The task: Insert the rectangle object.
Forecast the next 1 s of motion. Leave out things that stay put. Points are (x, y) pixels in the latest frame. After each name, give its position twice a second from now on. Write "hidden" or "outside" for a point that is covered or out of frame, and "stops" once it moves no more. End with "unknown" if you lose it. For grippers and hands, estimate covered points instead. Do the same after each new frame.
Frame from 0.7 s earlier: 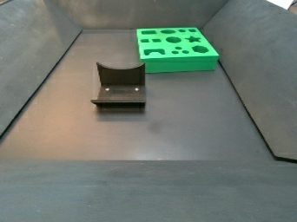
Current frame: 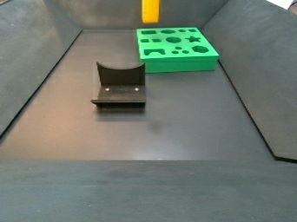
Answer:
yellow rectangular block: (150, 3) (150, 10) (152, 17)

